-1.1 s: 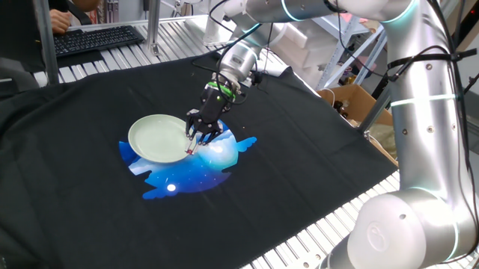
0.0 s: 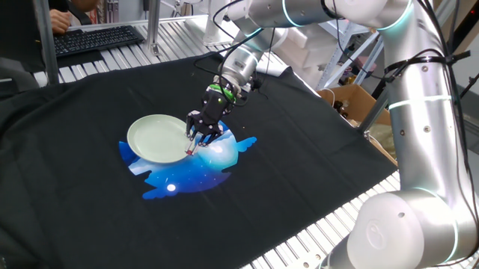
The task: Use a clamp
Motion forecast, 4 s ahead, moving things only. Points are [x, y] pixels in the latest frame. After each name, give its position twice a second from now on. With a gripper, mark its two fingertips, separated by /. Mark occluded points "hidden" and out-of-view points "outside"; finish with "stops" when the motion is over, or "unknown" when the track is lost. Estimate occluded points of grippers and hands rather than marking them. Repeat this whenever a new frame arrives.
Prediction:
gripper: [187, 155]/[190, 156] [187, 154]/[190, 156] [186, 153]/[189, 155] [185, 153]/[191, 157] [180, 148]/[194, 156] [181, 143]/[200, 151] [191, 139]/[204, 142] [214, 130]/[214, 130] [224, 125]/[224, 125]

